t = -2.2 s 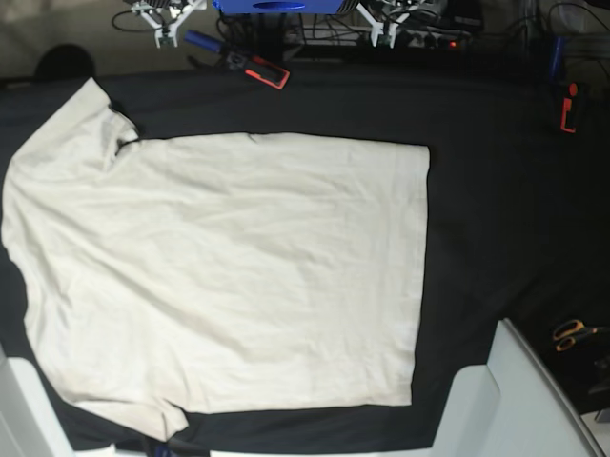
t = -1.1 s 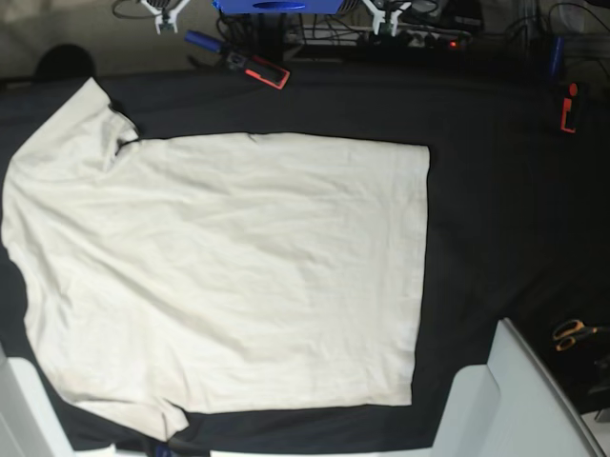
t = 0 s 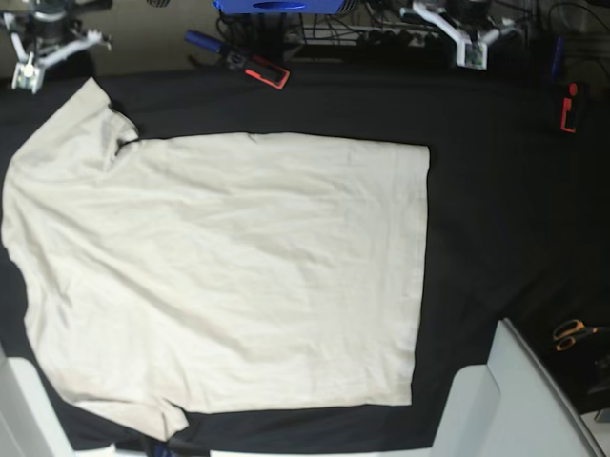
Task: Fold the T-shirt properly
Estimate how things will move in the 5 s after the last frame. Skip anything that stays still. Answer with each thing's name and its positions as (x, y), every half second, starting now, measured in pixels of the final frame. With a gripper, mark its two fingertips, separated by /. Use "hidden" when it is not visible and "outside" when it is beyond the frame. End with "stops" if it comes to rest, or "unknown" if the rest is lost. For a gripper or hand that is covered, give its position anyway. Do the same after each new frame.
robot's left gripper: (452, 60)/(452, 60) (461, 107)/(456, 107) (463, 127)/(462, 127) (461, 124)/(460, 124) (461, 124)/(460, 124) (457, 111)/(455, 110) (468, 120)/(448, 128) (436, 150)/(415, 155) (418, 160)/(396, 165) (407, 168)/(403, 168) (421, 149)/(419, 149)
robot's right gripper: (50, 68)/(49, 67) (78, 140)/(48, 124) (54, 127)/(37, 104) (76, 121)/(59, 99) (84, 115)/(78, 107) (88, 108)/(88, 108) (100, 108)/(99, 107) stops

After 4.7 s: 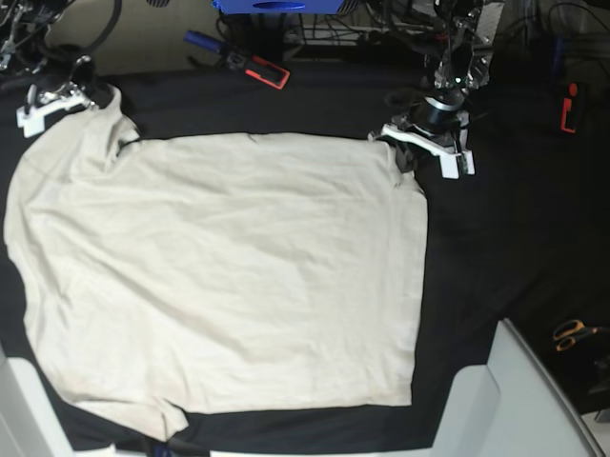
white T-shirt: (213, 267) (217, 262) (222, 255) (229, 246) (231, 247) (229, 252) (229, 260) (231, 263) (232, 275) (233, 285) (234, 291)
robot's left gripper: (406, 167)/(404, 167) (435, 143)/(433, 143) (437, 121)/(435, 122) (454, 113)/(452, 114) (441, 129)/(438, 130) (430, 184)/(428, 185) (427, 207)/(425, 208) (425, 215)/(423, 216) (426, 230)/(424, 231) (429, 239)/(427, 240) (447, 246)/(445, 246)
robot's right gripper: (100, 108)/(100, 108) (80, 114)/(79, 113) (85, 89)/(84, 89) (73, 86)/(72, 86) (64, 131)/(63, 131) (53, 179)/(53, 178) (56, 227)/(56, 226) (78, 237)/(77, 237) (61, 258)/(61, 257) (60, 278)/(59, 278) (59, 282)/(58, 282)

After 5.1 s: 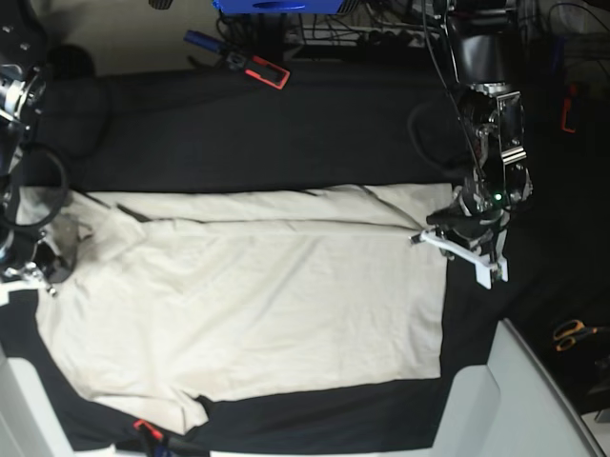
robot's left gripper: (448, 249)/(445, 250) (445, 263)/(443, 264) (434, 271)/(432, 272) (431, 281)/(429, 281) (427, 269)/(425, 269) (430, 277)/(428, 277) (491, 297)/(457, 308) (467, 198)/(455, 203) (471, 195)/(461, 199) (465, 174)/(441, 188) (456, 186)/(434, 206)
robot's right gripper: (60, 283)/(59, 282) (48, 300)/(48, 300) (59, 316)/(59, 316) (64, 313)/(63, 313) (67, 319)/(67, 318) (66, 324)/(62, 321) (8, 333)/outside (25, 220)/(33, 193) (23, 223)/(32, 204) (31, 207)/(32, 205) (33, 207)/(34, 205)

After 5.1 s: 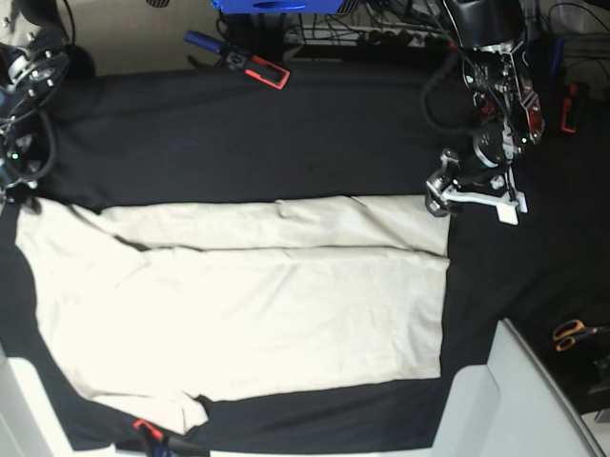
white T-shirt: (233, 297) (233, 297) (233, 296) (234, 284) (237, 263) (239, 241) (238, 222) (241, 213) (246, 208) stops
robot's left gripper: (456, 189)/(434, 210) (446, 207)/(425, 228) (434, 208)/(429, 213) (439, 198)/(438, 199) (452, 189)/(451, 190) (459, 154)/(457, 155) (459, 135)/(458, 136) (459, 118)/(458, 119) (468, 114)/(467, 115) (505, 114)/(485, 125) (566, 161)/(548, 176)
robot's right gripper: (33, 206)/(34, 205) (33, 206)/(34, 205) (33, 206)/(34, 205) (21, 202)/(21, 200) (8, 185)/(8, 183) (14, 147)/(14, 145) (4, 138)/(4, 137) (9, 136)/(9, 134) (13, 128)/(16, 119) outside/(4, 101) outside

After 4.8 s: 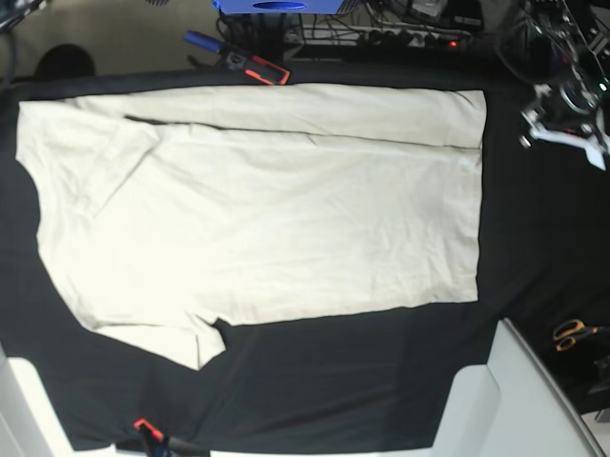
robot's left gripper: (552, 123)/(534, 138) (565, 171)/(548, 187) (558, 180)/(539, 193) (555, 182)/(536, 195) (554, 181)/(534, 194) (554, 180)/(534, 192) (553, 179)/(534, 191) (553, 177)/(534, 190) stops
robot's right gripper: outside (23, 272)/(8, 249) (46, 269)/(27, 252) (54, 284)/(33, 268) (64, 275)/(47, 266) (61, 271)/(60, 271) (51, 258)/(50, 258) (73, 201)/(72, 201) (67, 253)/(39, 242) (99, 259)/(69, 254) (103, 248)/(74, 242)

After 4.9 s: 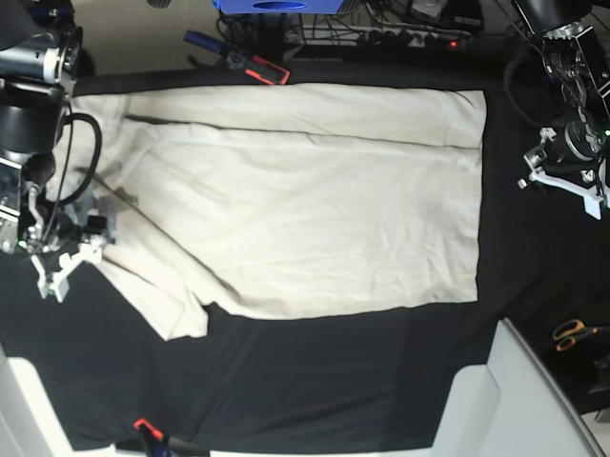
robot's left gripper: (554, 173)/(534, 186) (554, 173)/(534, 185) (554, 173)/(534, 185) (554, 173)/(534, 185) (554, 178)/(535, 190) (556, 222)/(537, 235) (539, 254)/(507, 277) (512, 278)/(474, 291) (502, 276)/(464, 289) (490, 280)/(451, 292) (481, 281)/(463, 287)
robot's right gripper: (102, 248)/(74, 242) (83, 260)/(66, 256) (86, 245)/(69, 242) (87, 249)/(69, 248) (78, 253)/(77, 253) (79, 254)/(77, 254) (77, 259)/(75, 259) stops

